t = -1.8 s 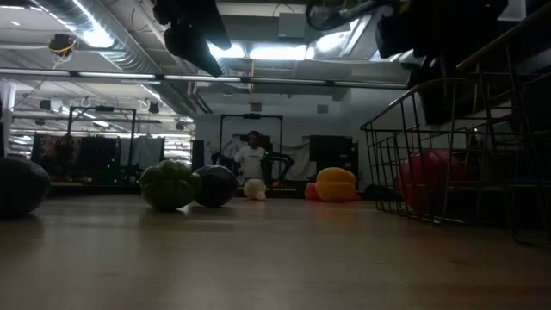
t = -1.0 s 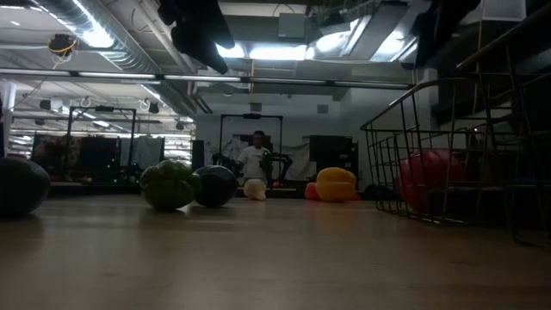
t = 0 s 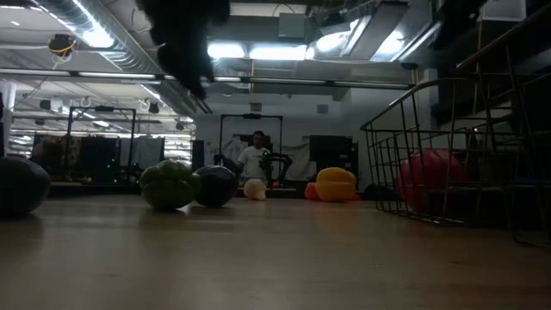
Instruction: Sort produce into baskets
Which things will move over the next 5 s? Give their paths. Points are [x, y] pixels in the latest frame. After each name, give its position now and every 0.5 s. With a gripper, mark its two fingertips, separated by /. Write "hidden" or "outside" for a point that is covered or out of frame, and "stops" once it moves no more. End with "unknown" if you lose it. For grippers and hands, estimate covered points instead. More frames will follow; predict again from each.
green bell pepper: [170, 185] [170, 185] [170, 185] [170, 185] [171, 185] [174, 185] [205, 162] [278, 102] [351, 43] [395, 22] [423, 48]
robot's left gripper: [206, 100]/[215, 84] [148, 115]/[199, 102] [138, 143]/[201, 137] [139, 171]/[202, 171] [138, 187]/[201, 189] [145, 188]/[207, 189] [151, 189]/[203, 189] [202, 163]/[264, 136] [374, 14]/outside [365, 43]/outside [416, 73]/[459, 11]
robot's right gripper: [459, 21]/[440, 51] [453, 42]/[435, 68] [449, 40]/[432, 66] [449, 40]/[432, 66] [450, 40]/[432, 66] [460, 44]/[441, 69] [470, 33]/[450, 59] [472, 28]/[452, 56] stops

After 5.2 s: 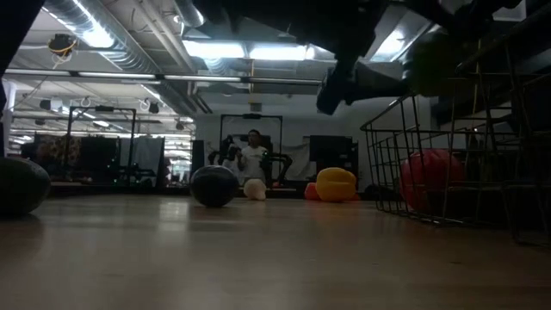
green bell pepper: [436, 65] [424, 84] [424, 84] [424, 83] [423, 85] [427, 105] [442, 180] [446, 183] stops
robot's left gripper: [420, 89]/[467, 32] [405, 106]/[450, 59] [405, 107]/[450, 57] [405, 107]/[450, 57] [404, 107]/[450, 61] [404, 105]/[450, 61] [403, 107]/[452, 58] [397, 52]/[441, 9] [333, 48]/[361, 20] [289, 77]/[314, 58] [222, 113]/[244, 108]
robot's right gripper: [471, 27]/[450, 55] [471, 27]/[451, 55] [471, 27]/[451, 55] [472, 26]/[451, 55] [472, 26]/[451, 55] [472, 26]/[451, 55] [472, 26]/[451, 55] [472, 26]/[451, 55] [452, 14]/[435, 47] [414, 14]/[404, 45] [386, 46]/[379, 63]

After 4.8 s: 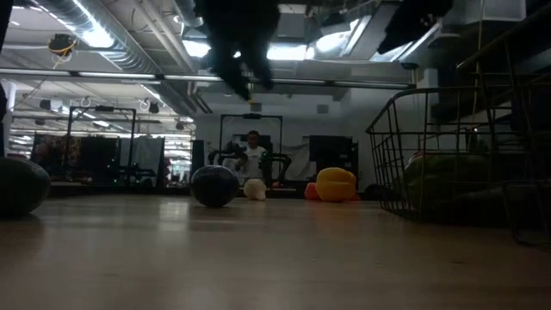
dark purple eggplant: [214, 186] [214, 186] [214, 186] [215, 186] [216, 186] [217, 186] [258, 138] [326, 68] [393, 20] [423, 68] [420, 85]
robot's left gripper: [252, 101]/[272, 90] [211, 143]/[232, 140] [208, 175]/[230, 169] [209, 190]/[231, 185] [212, 200]/[236, 195] [213, 201]/[233, 198] [247, 171]/[268, 154] [328, 61]/[342, 17] [402, 33]/outside [421, 101]/[458, 64] [418, 107]/[454, 75]
robot's right gripper: [390, 34]/[382, 54] [384, 53]/[376, 68] [384, 54]/[377, 69] [384, 53]/[376, 68] [384, 53]/[376, 68] [384, 54]/[376, 68] [401, 39]/[390, 60] [408, 7]/[397, 34] [409, 3]/[397, 31] stops

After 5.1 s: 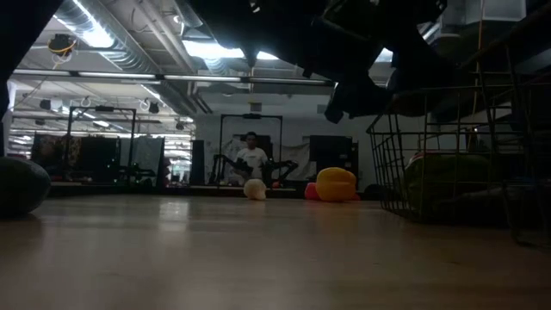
green bell pepper: [447, 183] [447, 183] [448, 185] [448, 185] [448, 185] [448, 185] [446, 185] [442, 184] [439, 184] [437, 176] [436, 165]
dark purple eggplant: [419, 88] [419, 85] [431, 127] [432, 129] [432, 129] [432, 129] [429, 129] [425, 130] [420, 130] [422, 122] [427, 108]
wire basket: [461, 156] [461, 156] [461, 156] [461, 156] [461, 156] [461, 156] [461, 156] [461, 155] [461, 155] [461, 148] [462, 136]
robot's left gripper: [418, 107]/[454, 75] [418, 108]/[452, 69] [413, 110]/[458, 65] [401, 64]/[439, 20] [336, 41]/[361, 4] [280, 59]/[302, 27] [260, 64]/[279, 31] [260, 64]/[279, 31] [259, 67]/[277, 34] [259, 63]/[276, 28] [259, 62]/[276, 27]
robot's right gripper: [411, 0]/[398, 31] [411, 0]/[398, 31] [411, 0]/[398, 31] [411, 0]/[398, 31] outside/[397, 30] [403, 2]/[391, 32] [366, 32]/[370, 48] [339, 108]/[356, 118] [336, 144]/[356, 153] [333, 138]/[352, 148] [323, 116]/[342, 128]

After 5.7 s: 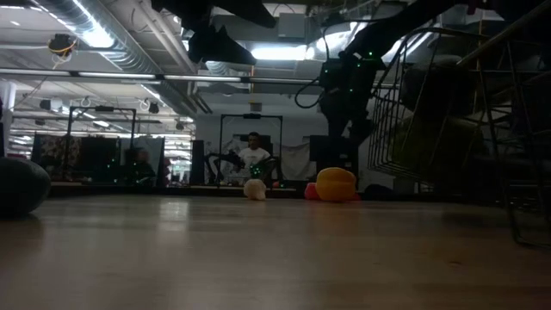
dark purple eggplant: [435, 88] [436, 86] [438, 83] [453, 111] [461, 145] stops
yellow bell pepper: [336, 184] [336, 184] [336, 184] [335, 184] [334, 184] [332, 184] [330, 184] [331, 184] [326, 184] stops
wire basket: [462, 120] [462, 118] [463, 112] stops
robot's right gripper: [332, 147]/[350, 155] [330, 146]/[345, 156] [332, 167]/[348, 171] [330, 173]/[347, 178] [331, 173]/[347, 178] [333, 173]/[345, 177] [334, 173]/[345, 177] [345, 174]/[356, 178] [346, 166]/[357, 170] [318, 157]/[329, 162] [309, 156]/[320, 159]

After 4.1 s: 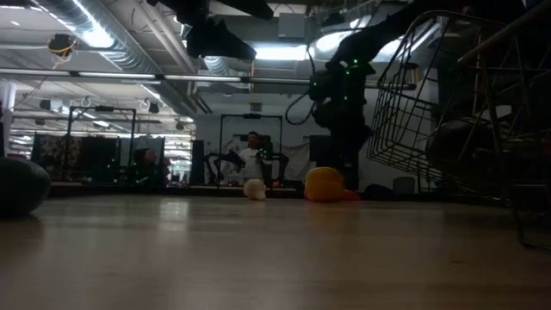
robot's left gripper: [259, 57]/[273, 19] [259, 57]/[273, 20] [259, 56]/[272, 20] [259, 57]/[272, 21] [259, 57]/[272, 21] [259, 57]/[272, 21] [259, 57]/[272, 21] [254, 64]/[267, 31] [254, 64]/[267, 31] [254, 64]/[267, 31] [252, 67]/[264, 35]
robot's right gripper: [341, 159]/[352, 164] [314, 157]/[324, 161] [309, 156]/[320, 159] [308, 156]/[319, 159] [311, 157]/[322, 160] [310, 156]/[322, 161] [317, 161]/[333, 166] [321, 163]/[338, 168] [308, 159]/[330, 166] [301, 151]/[325, 163] [307, 141]/[330, 155]

